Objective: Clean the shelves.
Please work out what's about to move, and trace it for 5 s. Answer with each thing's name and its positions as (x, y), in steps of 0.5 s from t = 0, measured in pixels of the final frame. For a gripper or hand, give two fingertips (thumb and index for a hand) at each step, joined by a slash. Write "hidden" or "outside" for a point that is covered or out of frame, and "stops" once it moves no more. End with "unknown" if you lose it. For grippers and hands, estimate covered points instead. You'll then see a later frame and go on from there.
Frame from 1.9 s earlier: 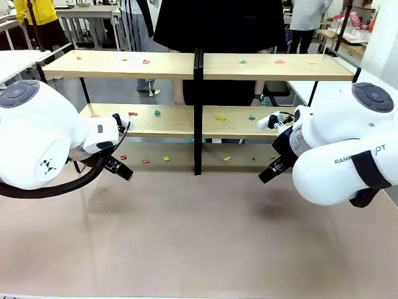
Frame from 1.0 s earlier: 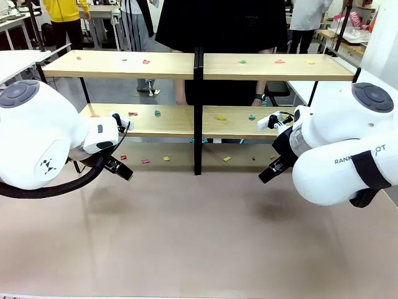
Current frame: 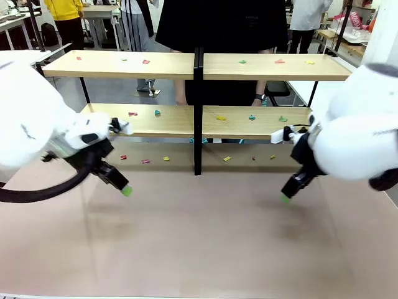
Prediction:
turquoise duster: (253, 121) (254, 121) (255, 121) (254, 120) (243, 77) (233, 17) (256, 0) (267, 0) (291, 0) (294, 16) (291, 15)
hand on the right: (249, 117)/(252, 126) (250, 118)/(253, 126) (251, 118)/(254, 127) (251, 116)/(254, 125) (246, 78)/(245, 88) (243, 26)/(236, 37) (257, 0)/(253, 2) (267, 0)/(264, 1) (269, 10)/(264, 17) (269, 22)/(264, 29) (267, 21)/(262, 27)
robot's left gripper: (127, 193)/(109, 181) (56, 129)/(38, 118) outside outside (4, 45)/outside (9, 47)/outside (15, 53)/outside (18, 58)/outside stops
robot's right gripper: (302, 185)/(282, 199) (361, 144)/(342, 157) outside/(392, 120) outside outside outside outside outside outside outside outside

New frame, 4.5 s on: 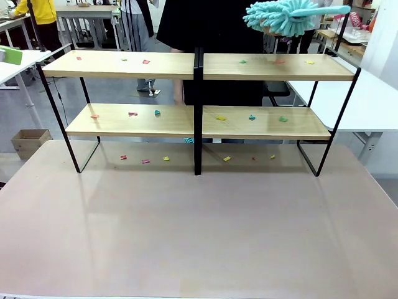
turquoise duster: (294, 16) (291, 15) (288, 14) (286, 13) (284, 14) (283, 14) (283, 13) (286, 3) (361, 0) (386, 0) (393, 0)
hand on the left: (185, 121)/(181, 128) (185, 121)/(181, 128) (185, 121)/(181, 128) (185, 121)/(181, 128) (185, 121)/(181, 128) (185, 121)/(181, 128) (185, 121)/(181, 128) (187, 120)/(183, 127) (195, 119)/(191, 126) (191, 125)/(187, 131) (185, 134)/(179, 138)
hand on the right: (269, 22)/(264, 29) (267, 21)/(262, 27) (266, 19)/(260, 26) (264, 19)/(259, 25) (263, 20)/(257, 26) (262, 20)/(257, 27) (262, 20)/(257, 27) (271, 24)/(254, 35) (263, 98)/(260, 107) (255, 123)/(259, 131) (250, 133)/(254, 139)
robot's right gripper: outside outside (373, 2)/outside (316, 33)/outside (295, 33)/outside (294, 17)/outside (294, 11)/(294, 3) outside outside outside outside

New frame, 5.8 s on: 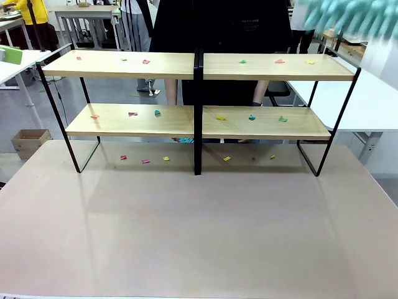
turquoise duster: (397, 7) (382, 92) (384, 95) (391, 80) (397, 65) hidden hidden hidden hidden hidden (287, 0)
turquoise duster: (188, 135) (228, 115) (223, 118) (217, 120) (211, 121) (229, 124) (246, 127) (264, 129) (281, 132) (292, 130) (285, 124)
hand on the left: (179, 136)/(175, 141) (214, 103)/(206, 108) (213, 92)/(210, 99) (215, 93)/(210, 99) (216, 95)/(210, 98) (230, 97)/(224, 101) (243, 99)/(238, 104) (257, 101)/(252, 106) (271, 103)/(266, 109) (276, 101)/(273, 108) (269, 99)/(265, 106)
hand on the right: (243, 136)/(240, 142) (235, 104)/(235, 111) (216, 102)/(210, 106) (236, 108)/(235, 115) (257, 115)/(259, 123) (259, 115)/(261, 123) (260, 115)/(263, 123) (262, 115)/(264, 123) (264, 115)/(266, 123) (266, 115)/(268, 123) (268, 115)/(270, 124)

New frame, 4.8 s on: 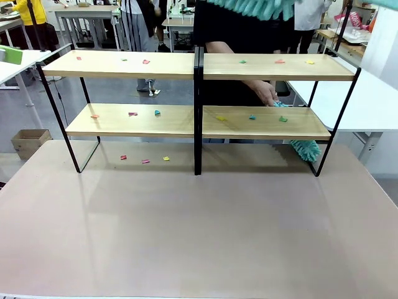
turquoise duster: (283, 0) (292, 0) (227, 9) (162, 19) (189, 9) (210, 5) (176, 19) (152, 26) (171, 56) (144, 55) (103, 50)
turquoise duster: (296, 130) (269, 115) (229, 122) (189, 129) hidden hidden hidden (194, 129) (209, 125) (230, 84) (208, 75)
pale green paper scrap: (124, 60) (124, 60) (124, 60) (124, 60) (124, 60) (124, 60) (124, 60) (124, 60) (124, 60) (124, 60) (86, 60)
large pink paper scrap: (146, 62) (146, 62) (146, 62) (146, 62) (146, 62) (146, 62) (146, 62) (146, 62) (146, 62) (129, 62) (88, 64)
hand on the left: (277, 100)/(273, 107) (256, 97)/(252, 104) (222, 107)/(218, 114) (188, 116)/(185, 124) (185, 129)/(181, 135) (183, 139)/(178, 143) (185, 133)/(182, 141) (195, 119)/(192, 126) (206, 100)/(205, 106) outside outside
hand on the right: (267, 115)/(270, 123) (269, 116)/(271, 125) (262, 120)/(264, 128) (255, 123)/(257, 132) (254, 132)/(257, 139) (252, 139)/(257, 144) (256, 128)/(259, 137) (256, 120)/(258, 128) (266, 118)/(268, 127) (257, 116)/(259, 125) (262, 116)/(264, 125)
robot's left gripper: (17, 56)/outside (17, 56)/outside (1, 60)/outside outside outside (10, 43)/outside (6, 40)/outside stops
robot's right gripper: outside outside (201, 7)/(196, 3) (177, 27)/(171, 25) (203, 13)/(197, 11) (227, 10)/(222, 7) (189, 28)/(183, 26) (170, 40)/(165, 39) (182, 76)/(177, 76) (151, 73)/(146, 73) (112, 66)/(107, 66)

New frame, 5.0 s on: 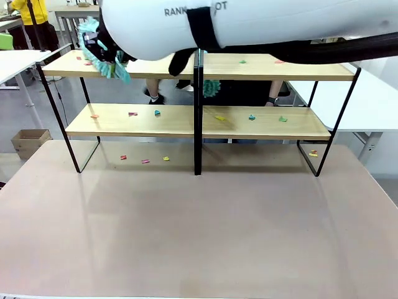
turquoise duster: (103, 50) (91, 52) (104, 52) (162, 37) (239, 31) (352, 38) (370, 56) (387, 73) (397, 84) stops
turquoise duster: (208, 75) (179, 74) (173, 85) (144, 87) (110, 88) (104, 91) (133, 105) (162, 118) (182, 127) (180, 132) hidden
small pink paper scrap: (79, 59) (61, 71) (49, 127) (48, 179) stops
pale green paper scrap: (86, 60) hidden hidden (72, 169) stops
large pink paper scrap: (88, 64) (72, 77) (68, 140) (58, 211) stops
orange paper scrap: (95, 116) (95, 116) (95, 116) (92, 116) (81, 125) (80, 157) stops
magenta paper scrap: (132, 114) (132, 114) (132, 114) (128, 114) hidden (77, 151) stops
teal paper scrap: (157, 113) (157, 113) (153, 113) (135, 115) hidden (76, 156) stops
hand on the left: outside outside (174, 53)/(167, 58) (152, 54)/(144, 58) (133, 52)/(123, 54) (132, 56)/(121, 57) (147, 75)/(138, 78) (161, 93)/(155, 99) (178, 112)/(173, 119) (180, 131)/(176, 138) (181, 139)/(176, 143)
hand on the right: (262, 116)/(264, 125) (261, 118)/(263, 126) (262, 118)/(264, 127) (263, 119)/(265, 128) (263, 120)/(265, 128) (262, 120)/(264, 128) (260, 120)/(262, 129) (259, 121)/(261, 129) (256, 121)/(258, 130) (252, 125)/(255, 134) (254, 139)/(259, 144)
robot's right gripper: (112, 66)/(107, 66) (116, 58)/(111, 58) (150, 55)/(146, 54) (208, 47)/(205, 45) (299, 41)/(298, 38) outside outside outside outside stops

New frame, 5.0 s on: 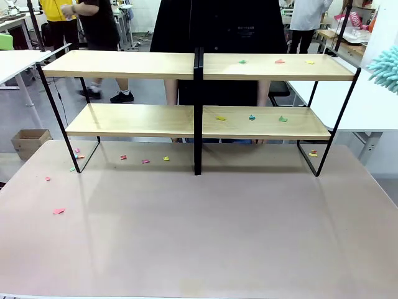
turquoise duster: (397, 84) (397, 103) (397, 148) (390, 150) (351, 137) (289, 138) (264, 126) (243, 134) (269, 126) (301, 116) (290, 118)
turquoise duster: hidden hidden (185, 129) (183, 119) (172, 87) (180, 123) (169, 130) (146, 132) (121, 131) (109, 128) (109, 122)
red paper scrap: (123, 157) (123, 157) (123, 157) (123, 157) (123, 157) (123, 157) (123, 157) (123, 157) hidden hidden (93, 155)
magenta paper scrap: (146, 161) (146, 161) (146, 161) (146, 161) (146, 161) (146, 161) (146, 161) (132, 166) (119, 167) stops
yellow paper scrap: (166, 158) (166, 158) (166, 158) (166, 158) (166, 158) (166, 158) (157, 159) (129, 163) hidden hidden hidden
large yellow paper scrap: (221, 118) (221, 118) (221, 118) (221, 118) (221, 118) hidden hidden hidden hidden hidden (290, 145)
hand on the left: (181, 139)/(176, 143) (182, 136)/(178, 142) (184, 116)/(179, 124) (181, 99)/(176, 105) (172, 57)/(165, 62) (182, 94)/(174, 97) (177, 103)/(170, 103) (163, 104)/(156, 104) (146, 103)/(138, 103) (137, 103)/(129, 102) (139, 102)/(130, 100)
hand on the right: (254, 139)/(259, 144) (255, 139)/(259, 144) (251, 121)/(253, 130) (263, 117)/(264, 126) (260, 115)/(262, 123) (263, 113)/(265, 122) (261, 113)/(262, 122) stops
robot's right gripper: outside outside outside outside (390, 153)/(388, 150) (314, 154)/(311, 151) (283, 144)/(279, 142) (257, 154)/(254, 152) (279, 145)/(276, 142) (330, 123)/(326, 120) (299, 134)/(296, 132)

